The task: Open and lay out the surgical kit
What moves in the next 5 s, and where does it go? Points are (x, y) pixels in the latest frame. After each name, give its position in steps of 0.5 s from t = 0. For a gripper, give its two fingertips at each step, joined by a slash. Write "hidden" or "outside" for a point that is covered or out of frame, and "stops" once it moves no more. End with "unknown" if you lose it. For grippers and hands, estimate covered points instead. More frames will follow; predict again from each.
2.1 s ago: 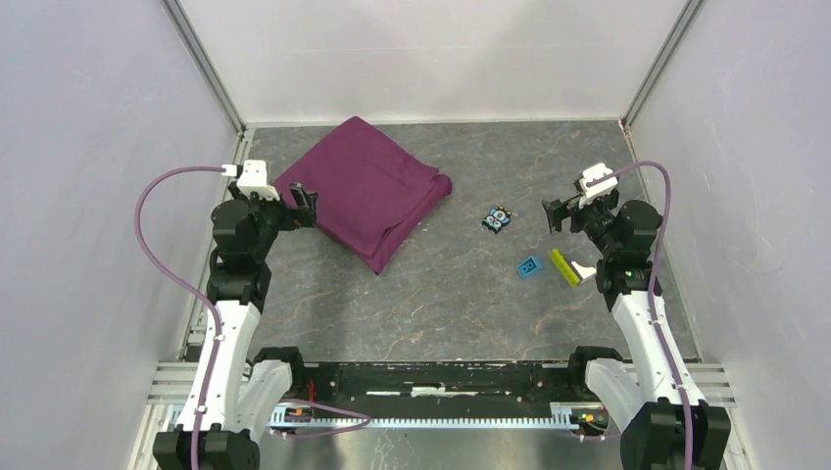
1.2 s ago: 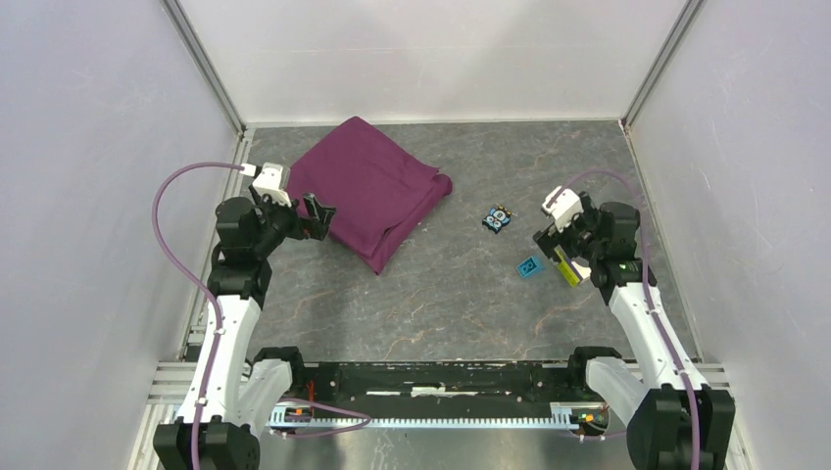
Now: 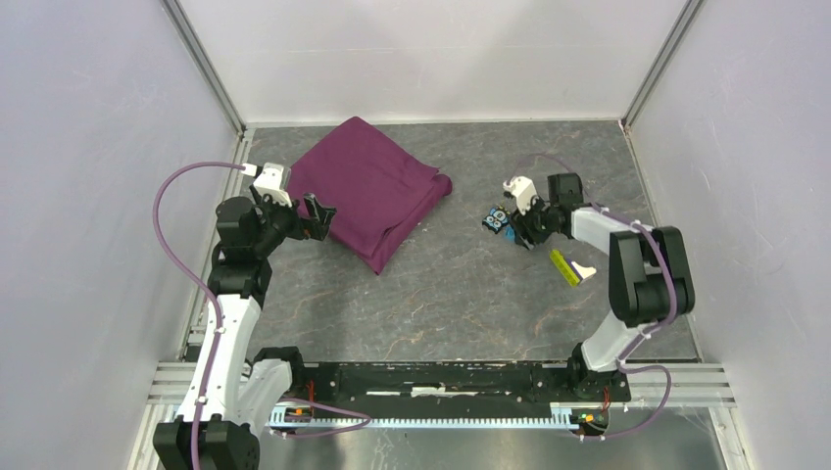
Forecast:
small blue block: (514, 234) (526, 225) (534, 223) (537, 225) (536, 225) (536, 225) (537, 218) (534, 192) (531, 157) stops
black and blue owl toy: (496, 218) (496, 218) (496, 220) (494, 216) (493, 189) (501, 154) (503, 145) stops
lime and white block piece: (570, 269) (570, 269) (570, 269) (570, 269) (570, 269) (570, 269) (570, 269) (570, 269) (570, 269) (571, 269) (570, 221)
robot's right gripper: (516, 240)/(527, 228) (515, 182)/(534, 170) (497, 219)/(517, 198) (492, 230)/(510, 211) (490, 179)/(508, 165) (517, 201)/(544, 185) (523, 228)/(545, 215) (521, 167)/(539, 159) (550, 218)/(577, 199) (557, 274)/(576, 254) (560, 224)/(566, 218)

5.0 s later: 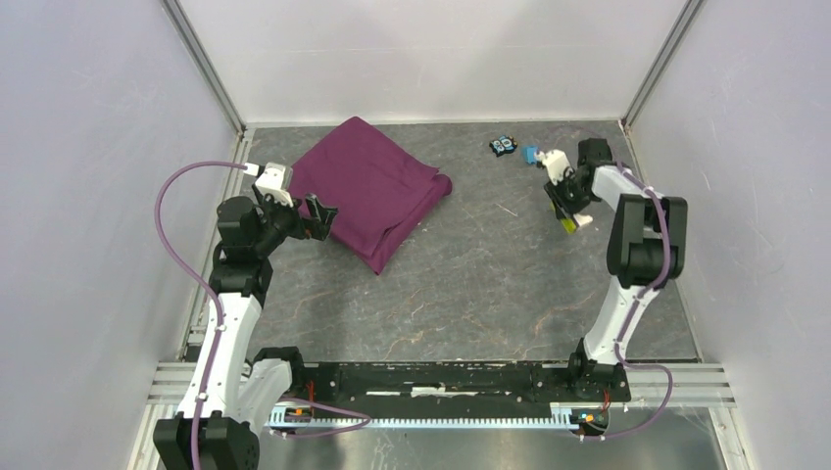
purple cloth wrap: (365, 191) (365, 191) (365, 191) (365, 191) (364, 191) (364, 192) (378, 202) (422, 209) (454, 207) (462, 208) (462, 208)
lime and white block piece: (570, 217) (568, 174) (567, 165) (567, 165) (567, 165) (567, 165) (567, 165) (567, 165) hidden hidden hidden
robot's left gripper: (302, 199)/(335, 207) (301, 200)/(334, 207) (300, 202)/(333, 208) (290, 152)/(322, 148) (297, 152)/(322, 140) (310, 162)/(329, 149) (327, 179)/(346, 168) (363, 197)/(385, 191) (394, 231)/(416, 224) (380, 225)/(402, 215) (371, 213)/(393, 202)
robot's right gripper: (559, 215)/(566, 209) (553, 159)/(572, 151) (535, 159)/(564, 145) (448, 218)/(468, 198) (413, 248)/(429, 228) (407, 238)/(424, 219) (431, 247)/(449, 228) (482, 248)/(501, 228) (536, 203)/(563, 190) (563, 198)/(590, 190) (559, 179)/(578, 177)

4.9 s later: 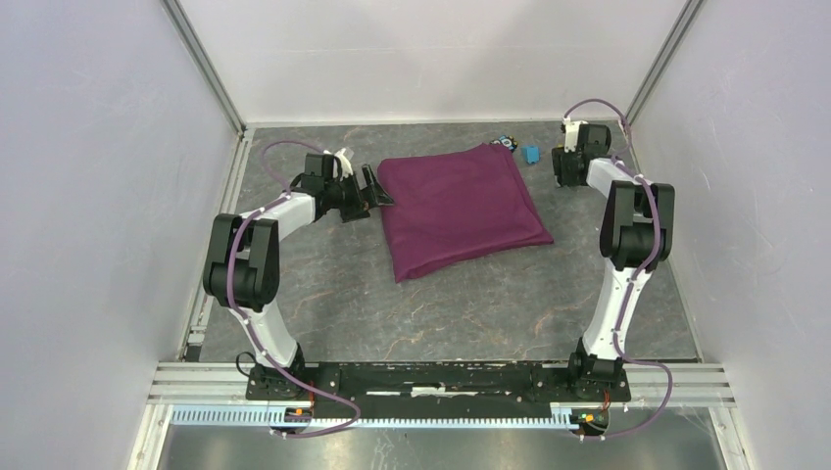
purple cloth wrap: (462, 208) (462, 208) (462, 208) (462, 208) (462, 208) (462, 207) (462, 207) (466, 203) (471, 197) (476, 192) (476, 192)
small blue block: (531, 154) (531, 154) (530, 154) (528, 153) (526, 150) (525, 143) stops
lime and white block piece: hidden (556, 154) (547, 141) (543, 138) (543, 138) hidden (551, 135) stops
robot's left gripper: (371, 213)/(393, 202) (371, 210)/(393, 199) (371, 207)/(394, 197) (365, 203)/(389, 196) (362, 199)/(387, 192) (363, 202)/(387, 197) (389, 221)/(411, 213) (402, 206)/(424, 196) (410, 199)/(432, 189) (412, 196)/(435, 186) (418, 151)/(446, 162)
robot's right gripper: (560, 181)/(579, 178) (554, 160)/(572, 160) (542, 146)/(564, 144) (545, 163)/(570, 158) (529, 164)/(550, 161) (524, 151)/(547, 148) (534, 171)/(560, 166) (534, 197)/(558, 192) (538, 184)/(562, 180) (550, 175)/(577, 168) (571, 201)/(602, 192)

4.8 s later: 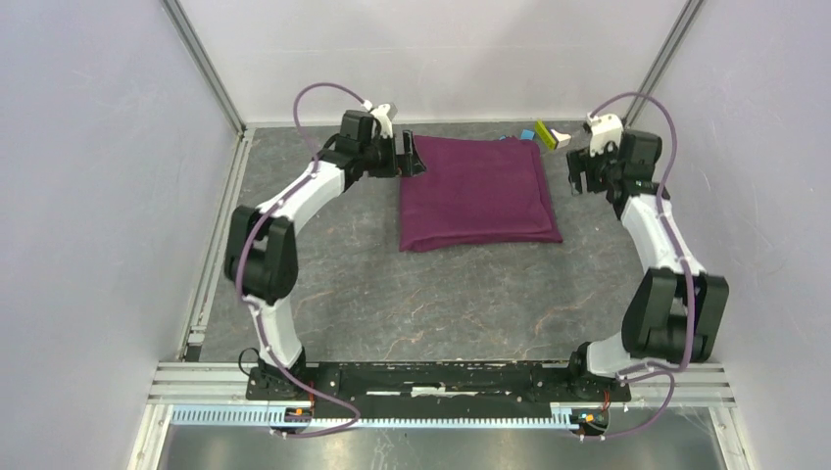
purple cloth wrap: (476, 192) (476, 192) (476, 192) (476, 192) (476, 192) (472, 192) (445, 188) (418, 201) (408, 208) stops
robot's left gripper: (399, 170)/(426, 170) (506, 185)/(525, 213) (525, 210)/(539, 236) (529, 211)/(539, 230) (528, 212)/(539, 230) (525, 211)/(525, 211) (392, 131)/(392, 131) (235, 245)/(269, 242) (220, 216)/(258, 211) (305, 212)/(333, 205) (301, 212)/(327, 199)
robot's right gripper: (570, 178)/(600, 168) (592, 229)/(624, 225) (601, 251)/(630, 251) (598, 252)/(626, 252) (597, 253)/(624, 252) (596, 253)/(623, 253) (594, 255)/(620, 254) (592, 256)/(618, 255) (574, 242)/(601, 234) (535, 216)/(561, 206) (522, 208)/(545, 203)

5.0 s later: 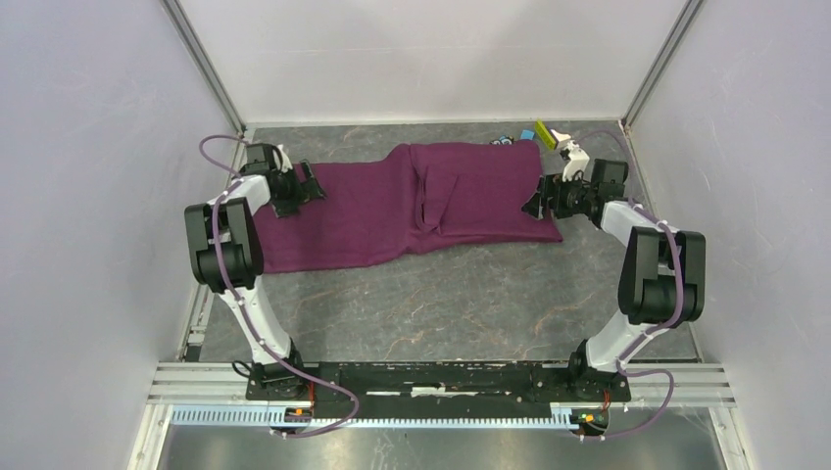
purple cloth wrap: (403, 205) (392, 203) (388, 201) (388, 201) (388, 201) (388, 201) (401, 199) (428, 197) (436, 198) (445, 199) (449, 200)
robot's left gripper: (299, 211)/(324, 198) (281, 206)/(305, 191) (277, 202)/(301, 186) (266, 185)/(292, 170) (268, 205)/(298, 195) (268, 210)/(299, 204) (268, 208)/(299, 201) (268, 201)/(300, 195) (270, 203)/(301, 200) (281, 214)/(312, 213) (272, 223)/(303, 223)
robot's right gripper: (522, 208)/(544, 204) (504, 212)/(526, 205) (500, 207)/(523, 197) (465, 187)/(488, 167) (406, 229)/(421, 204) (403, 222)/(410, 212) (485, 170)/(485, 170) (669, 225)/(675, 225) (652, 233)/(694, 229) (604, 253)/(637, 240) (627, 230)/(659, 215)

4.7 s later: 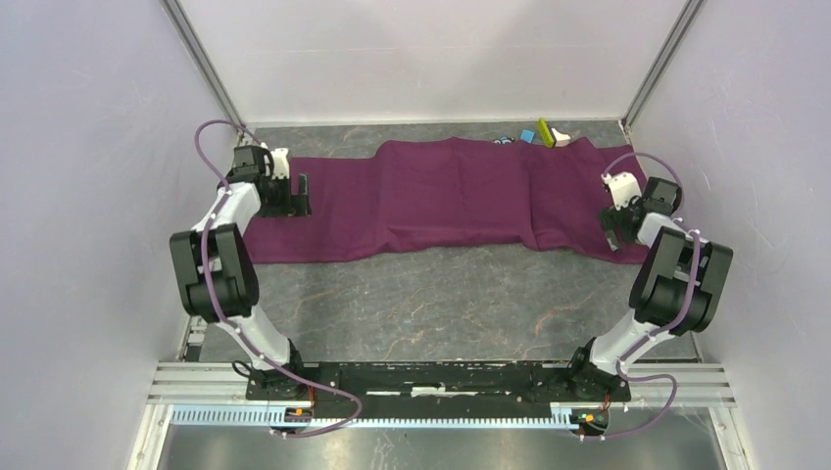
purple cloth wrap: (449, 200) (449, 200) (449, 200) (451, 200) (453, 200) (455, 201) (461, 203) stops
robot's left gripper: (278, 214)/(309, 213) (266, 219)/(298, 220) (311, 149)/(338, 146) (379, 153)/(397, 143) (387, 152)/(397, 144) (392, 145)/(392, 145) (394, 135)/(394, 135) (400, 149)/(400, 149) (398, 240)/(398, 240) stops
robot's right gripper: (617, 240)/(649, 226) (628, 231)/(661, 214) (575, 173)/(606, 155) (526, 149)/(551, 141) (518, 153)/(542, 148) (520, 158)/(545, 152) (523, 160)/(548, 152) (525, 152)/(549, 138) (509, 180)/(526, 158) (499, 185)/(511, 155) (520, 187)/(528, 157)

